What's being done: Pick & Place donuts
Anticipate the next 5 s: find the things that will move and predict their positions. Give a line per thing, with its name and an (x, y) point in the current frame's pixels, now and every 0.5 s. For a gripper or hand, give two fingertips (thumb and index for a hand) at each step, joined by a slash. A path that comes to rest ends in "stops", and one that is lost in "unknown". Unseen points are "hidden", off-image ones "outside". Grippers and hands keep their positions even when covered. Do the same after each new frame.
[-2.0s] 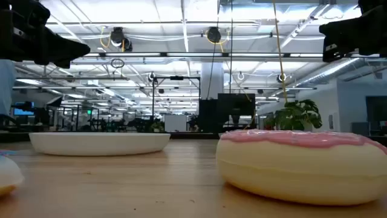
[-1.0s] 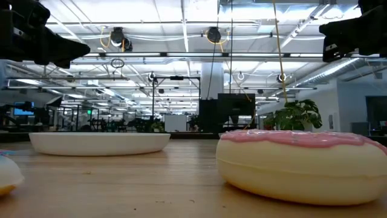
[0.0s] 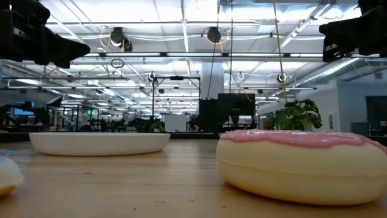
hand on the left: outside outside outside (25, 83)/(34, 90) (59, 72)/(66, 71) (115, 129)/(112, 136) (235, 123)/(235, 129) (289, 102)/(292, 106) (334, 116)/(337, 125) outside outside
hand on the right: outside outside outside (32, 83)/(28, 85) (112, 80)/(119, 73) (158, 116)/(164, 120) (242, 125)/(248, 127) outside outside outside outside
robot's left gripper: (92, 49)/(90, 48) (92, 49)/(90, 48) (92, 49)/(90, 48) (92, 49)/(90, 48) (92, 49)/(90, 48) (92, 49)/(90, 48) (92, 49)/(90, 48) (91, 47)/(89, 45) (95, 49)/(94, 47) (95, 43)/(94, 42) (95, 41)/(94, 39)
robot's right gripper: (326, 33)/(326, 33) (326, 33)/(326, 33) (326, 33)/(326, 33) (326, 33)/(326, 33) (326, 33)/(326, 33) (326, 33)/(326, 33) (326, 33)/(326, 33) (326, 33)/(326, 33) (323, 20)/(323, 20) outside outside

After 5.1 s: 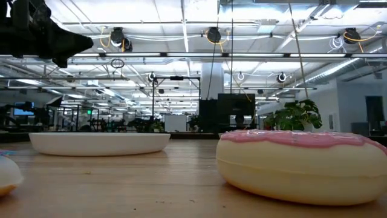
blue frosted donut: hidden hidden hidden hidden hidden hidden (386, 64) (351, 19) (283, 16) (276, 21) (271, 39)
robot's left gripper: (95, 42)/(94, 40) (94, 34)/(93, 32) (94, 33)/(93, 32) (94, 33)/(93, 32) (94, 33)/(93, 32) (94, 33)/(93, 32) (94, 34)/(93, 33) stops
robot's right gripper: outside outside outside outside outside outside outside (364, 3)/(362, 4) (282, 18)/(281, 18) (280, 21)/(279, 21) (274, 39)/(274, 39)

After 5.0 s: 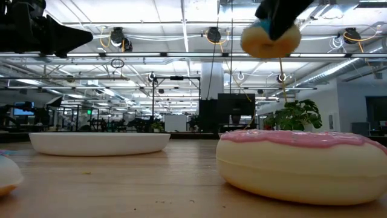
blue frosted donut: (271, 39) (272, 102) (280, 136) stops
robot's left gripper: (95, 36)/(94, 35) (95, 36)/(94, 35) (95, 36)/(94, 35) (95, 36)/(94, 35) (95, 36)/(94, 35) (95, 36)/(94, 35) (94, 31)/(93, 30) (92, 23)/(91, 21) (94, 32)/(93, 30) (93, 32)/(92, 30) (93, 36)/(92, 34)
robot's right gripper: (274, 39)/(274, 39) (274, 98)/(274, 98) (289, 130)/(289, 129) (293, 130)/(285, 127) (294, 96)/(283, 96) (327, 34)/(326, 35) (303, 45)/(303, 45) (296, 45)/(296, 45) (286, 32)/(286, 32) (288, 40)/(288, 40) (281, 25)/(281, 25)

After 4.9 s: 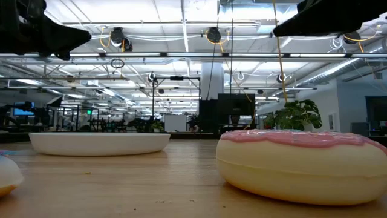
pink frosted donut: (304, 167) (304, 167) (304, 167) (304, 167) (304, 167) (304, 167) (293, 125) (283, 83) (272, 41) hidden hidden
robot's left gripper: (93, 36)/(91, 34) (94, 37)/(93, 35) (96, 45)/(95, 43) stops
robot's right gripper: (282, 27)/(282, 27) (280, 11)/(280, 11) outside (255, 1)/(255, 1) (282, 56)/(265, 68) (287, 109)/(252, 114) (289, 148)/(254, 144) (287, 153)/(259, 150) (262, 69)/(260, 70) outside outside

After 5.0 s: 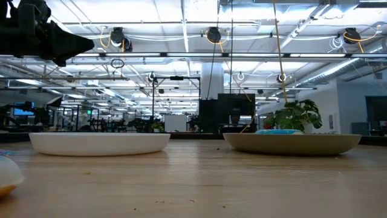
blue frosted donut: (280, 139) (280, 139) (280, 139) (280, 139) (275, 136) (268, 139) stops
pink frosted donut: hidden hidden (246, 38) (249, 83) (250, 121) (241, 119) (242, 114) (242, 120) (245, 131) stops
beige plate: (292, 144) (292, 144) (292, 144) (292, 144) (286, 144) (279, 144) stops
robot's right gripper: outside outside (256, 24)/(255, 25) (247, 91)/(247, 91) (259, 125)/(259, 126) (241, 115)/(241, 115) (241, 111)/(241, 111) (241, 117)/(241, 117) (246, 126)/(245, 127) (245, 127)/(243, 129) (249, 124)/(244, 127)

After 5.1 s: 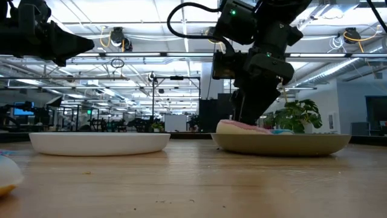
robot's left gripper: (96, 45)/(95, 43) (96, 45)/(95, 43) (96, 45)/(95, 44) (96, 47)/(96, 45) (96, 51)/(96, 50) (96, 52)/(96, 50) (96, 52)/(96, 50) (96, 52)/(96, 50) (96, 54)/(96, 53) (96, 54)/(96, 52) (96, 51)/(96, 49)
robot's right gripper: (248, 121)/(243, 124) (250, 109)/(245, 113) (263, 29)/(261, 34) (285, 43)/(285, 43) (309, 22)/(309, 22) (306, 22)/(305, 23) (325, 6)/(325, 6) outside outside outside outside

